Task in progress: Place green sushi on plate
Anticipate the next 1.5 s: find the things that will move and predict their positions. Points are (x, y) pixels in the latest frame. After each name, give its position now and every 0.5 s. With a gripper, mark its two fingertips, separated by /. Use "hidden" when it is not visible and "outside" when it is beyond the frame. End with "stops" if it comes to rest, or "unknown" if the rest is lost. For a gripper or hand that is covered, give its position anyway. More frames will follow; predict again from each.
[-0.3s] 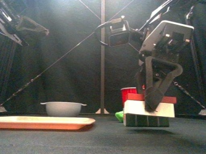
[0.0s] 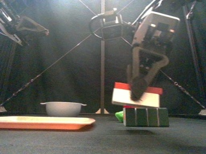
red and white sushi block: (137, 95) (80, 86) (52, 96) (45, 109)
left gripper: (48, 32)/(27, 46) (44, 43)/(19, 50) (44, 53)/(17, 55) (44, 53)/(17, 55)
right gripper: (135, 101)/(132, 100) (77, 90)/(79, 90) (47, 101)/(53, 100) (40, 109)/(52, 108)

